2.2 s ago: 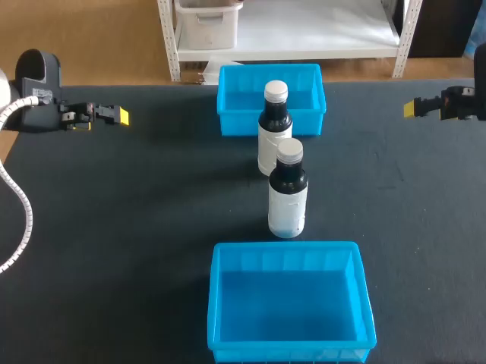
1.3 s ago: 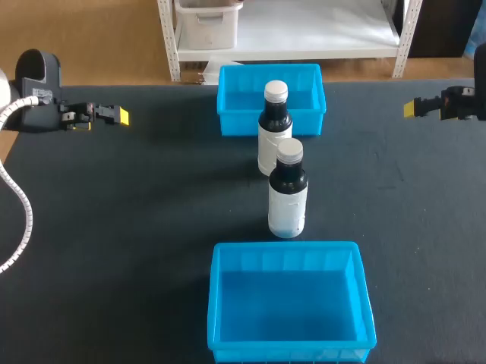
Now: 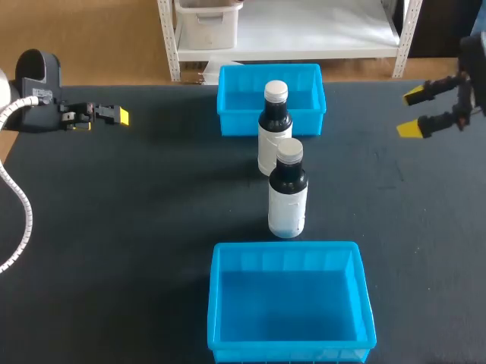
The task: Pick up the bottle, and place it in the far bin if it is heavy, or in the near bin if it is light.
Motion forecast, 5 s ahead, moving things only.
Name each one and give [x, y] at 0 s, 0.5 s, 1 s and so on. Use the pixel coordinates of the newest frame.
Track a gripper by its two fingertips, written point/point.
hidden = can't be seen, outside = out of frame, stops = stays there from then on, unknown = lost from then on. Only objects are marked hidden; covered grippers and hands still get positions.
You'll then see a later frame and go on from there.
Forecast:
dark bottle with white label: [289, 189] [289, 189] [289, 189] [289, 189] [289, 189] [289, 189] [289, 189] [289, 189] [288, 190] [288, 191] [295, 171]
robot's right gripper: [398, 131]/[403, 103] [367, 162]/[355, 127] [327, 181]/[317, 145] [310, 184]/[299, 149] [296, 182]/[287, 148] [289, 185]/[279, 153] [283, 183]/[275, 152] [282, 183]/[274, 154] [284, 179]/[279, 159] [283, 178]/[279, 162] [290, 158]/[286, 142]

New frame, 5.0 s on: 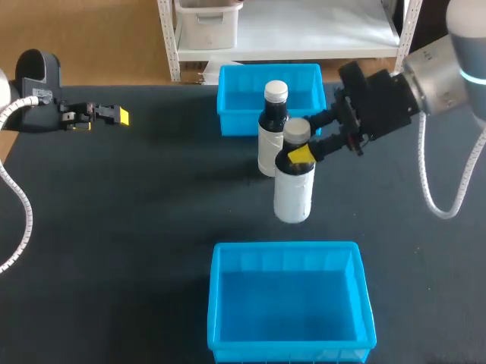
dark bottle with white label: [295, 171] [304, 148] [290, 170] [295, 190] [312, 214] [286, 244] [259, 263] [253, 268] [253, 261] stops
robot's right gripper: [290, 158]/[286, 142] [300, 133]/[296, 116] [290, 153]/[281, 134] [288, 172]/[277, 153] [322, 193]/[309, 174] [284, 236]/[270, 214] [253, 255]/[238, 235] [255, 262]/[240, 242] [271, 270]/[239, 230] [325, 220]/[306, 184] [349, 162]/[343, 126]

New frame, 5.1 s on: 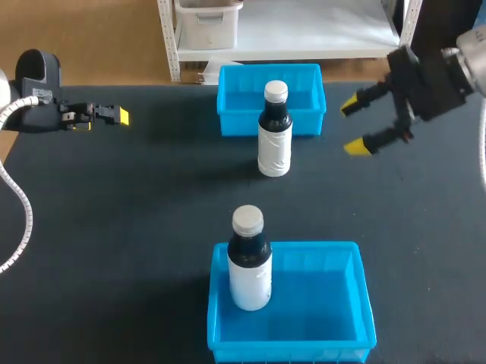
dark bottle with white label: [275, 130] [275, 130] [275, 130] [275, 130] [276, 131] [290, 121] [317, 110] [375, 104] [406, 101] [394, 135] [362, 190]
robot's right gripper: [347, 150]/[343, 114] [304, 124]/[303, 92] [285, 117]/[283, 89] [276, 125]/[271, 97] [272, 120]/[270, 103] [274, 114]/[272, 101] [313, 92]/[312, 79] [378, 86]/[376, 73] [419, 73]/[415, 58] [399, 120]/[389, 99] [369, 180]/[354, 158]

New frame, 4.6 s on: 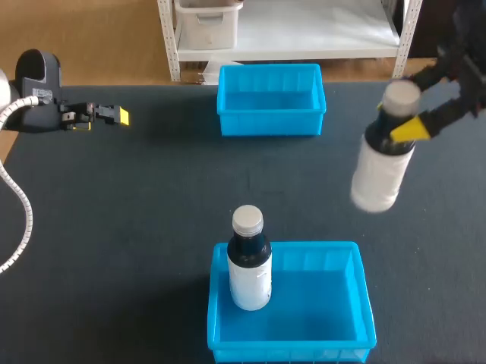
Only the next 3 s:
dark bottle with white label: [386, 147] [356, 200] [332, 238] [323, 252] [317, 260] stops
robot's right gripper: [391, 134]/[379, 113] [364, 188]/[349, 166] [338, 225]/[320, 205] [326, 245]/[308, 225] [323, 252]/[305, 233] [327, 257]/[300, 229] [359, 231]/[329, 196]

